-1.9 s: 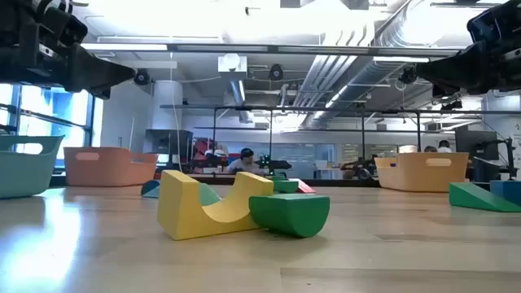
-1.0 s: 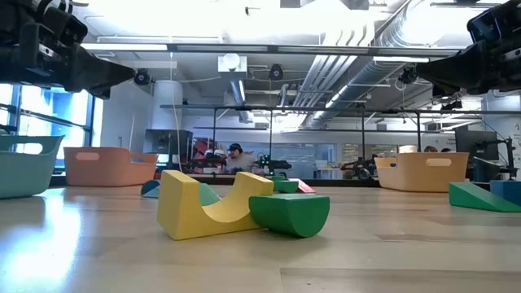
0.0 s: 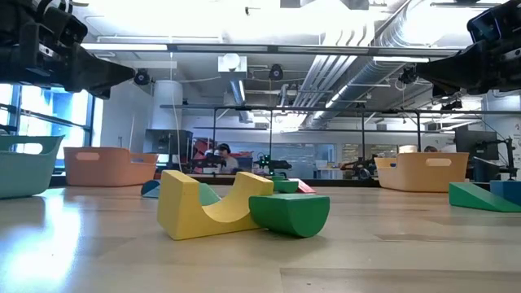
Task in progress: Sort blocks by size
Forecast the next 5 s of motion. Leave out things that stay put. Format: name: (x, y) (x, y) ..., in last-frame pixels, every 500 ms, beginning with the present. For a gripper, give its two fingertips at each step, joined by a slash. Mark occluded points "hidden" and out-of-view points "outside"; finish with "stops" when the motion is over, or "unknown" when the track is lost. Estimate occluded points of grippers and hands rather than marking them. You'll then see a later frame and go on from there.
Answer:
red block: (169, 180) (169, 180) (169, 180) (169, 180) (169, 180) (169, 180) (169, 180) (169, 180) (169, 180) (169, 180) (183, 157)
robot's left gripper: (134, 73)/(134, 73) (134, 73)/(134, 73) (136, 70)/(136, 69) (136, 41)/(136, 40) (166, 63)/(166, 63) (190, 88)/(190, 88) (187, 122)/(194, 117) (174, 141)/(182, 141) (165, 164)/(182, 164) (170, 189)/(181, 189) (186, 172)/(187, 172)

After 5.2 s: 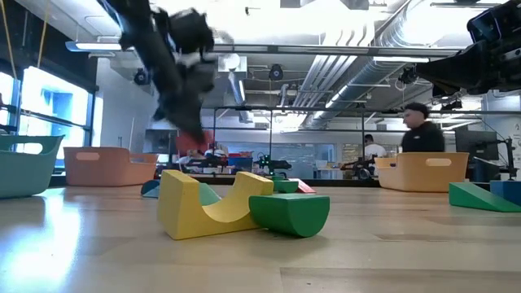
robot's left gripper: (203, 139)/(203, 139) (205, 14)/(205, 13) (8, 45)/(7, 44) outside outside outside outside (39, 36)/(34, 5) (150, 10)/outside (176, 14)/outside (191, 41)/(188, 31)
robot's right gripper: (416, 71)/(415, 71) (416, 72)/(415, 72) (416, 71)/(415, 72) (416, 71)/(415, 72) (416, 71)/(415, 72) (416, 71)/(415, 72) (416, 71)/(415, 72) (416, 71)/(415, 72) (416, 72)/(415, 72) (419, 43)/(418, 44) (423, 7)/(423, 8)

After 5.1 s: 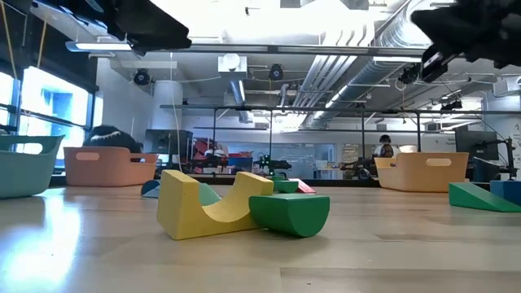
green wedge block: (478, 199) (478, 199) (478, 199) (478, 199) (447, 176) (414, 153) (400, 150) hidden hidden hidden hidden
robot's left gripper: (192, 43)/(189, 34) (192, 57)/(190, 51) (199, 83)/(197, 82) (203, 92)/(202, 91) (204, 91)/(203, 89) (207, 86)/(207, 84) (208, 84)/(207, 82) (208, 84)/(208, 82) (214, 71)/(214, 68) (218, 62)/(218, 57) (213, 72)/(214, 67)
robot's right gripper: (410, 18)/(410, 18) (370, 65)/(368, 77) (442, 165)/(463, 173) (455, 202)/(475, 200) (443, 206)/(450, 205) (367, 130)/(374, 130) (396, 170)/(404, 168) (400, 179)/(414, 175) (392, 145)/(407, 139) (310, 102)/(321, 102) (271, 120)/(281, 121)

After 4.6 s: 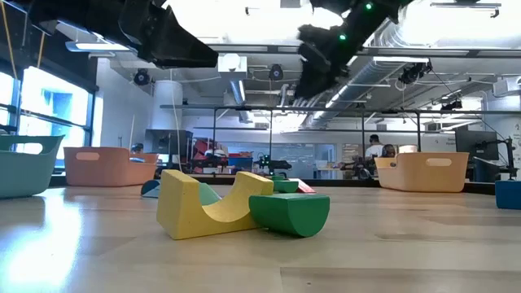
robot's left gripper: (217, 63)/(218, 58) (210, 77)/(212, 73) (184, 80)/(185, 76) (187, 95)/(191, 94) (200, 75)/(205, 76) (188, 67)/(196, 68) (195, 84)/(202, 84) (200, 86)/(206, 83) (203, 79)/(207, 72) (141, 120)/(134, 115) (149, 169)/(140, 170)
robot's right gripper: (295, 98)/(304, 99) (269, 115)/(279, 118) (275, 108)/(283, 113) (277, 111)/(287, 111) (276, 101)/(286, 100) (286, 113)/(296, 112) (281, 118)/(289, 119) (290, 97)/(298, 98) (283, 93)/(288, 97) (278, 88)/(283, 94) (282, 94)/(286, 97)

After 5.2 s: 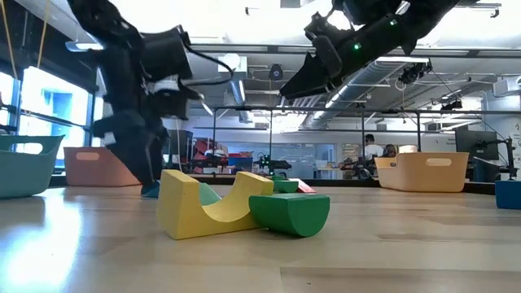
large blue block: (514, 195) (514, 195) (514, 195) (514, 195) (514, 195) (514, 195) (514, 195) (514, 195) (514, 195) (514, 195) (500, 186)
robot's left gripper: (161, 184)/(150, 188) (161, 197)/(153, 200) (155, 132)/(155, 135) (110, 129)/(115, 132) (112, 159)/(118, 162) (117, 176)/(125, 181) (133, 121)/(147, 125) (194, 79)/(199, 67) (218, 54)/(211, 36) (240, 91)/(240, 79) (242, 106)/(244, 93)
robot's right gripper: (281, 93)/(286, 97) (283, 95)/(287, 98) (283, 95)/(286, 98) (288, 104)/(289, 103) (290, 108)/(291, 106) (292, 110)/(292, 108) (301, 120)/(304, 118) (361, 143)/(359, 144) (378, 148)/(378, 151) outside/(508, 133) (489, 158)/(464, 166)

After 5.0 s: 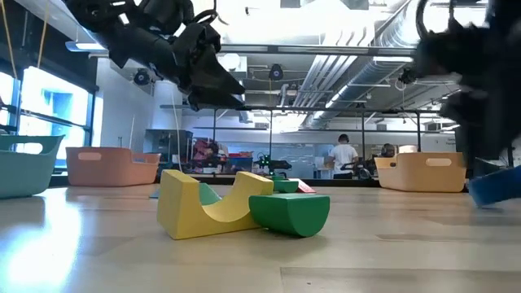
large blue block: (500, 186) (489, 195) (489, 195) (489, 195) (489, 195) (489, 195) (489, 195) (489, 195) (398, 160) (302, 66) (286, 24)
robot's left gripper: (242, 106)/(244, 93) (232, 120)/(239, 109) (223, 127)/(232, 120) (218, 131)/(228, 124) (181, 156)/(191, 155) (185, 139)/(197, 141) (226, 97)/(239, 92) (232, 99)/(243, 95) (238, 116)/(249, 113) (271, 77)/(278, 67) (282, 47)/(287, 31)
robot's right gripper: (489, 158)/(464, 166) (314, 115)/(320, 117) (285, 145)/(289, 146) (275, 145)/(279, 144) (265, 128)/(270, 128) (320, 126)/(318, 126) (465, 144)/(462, 153) (480, 184)/(488, 189) (411, 194)/(411, 194) (282, 57)/(283, 59) (277, 22)/(278, 25)

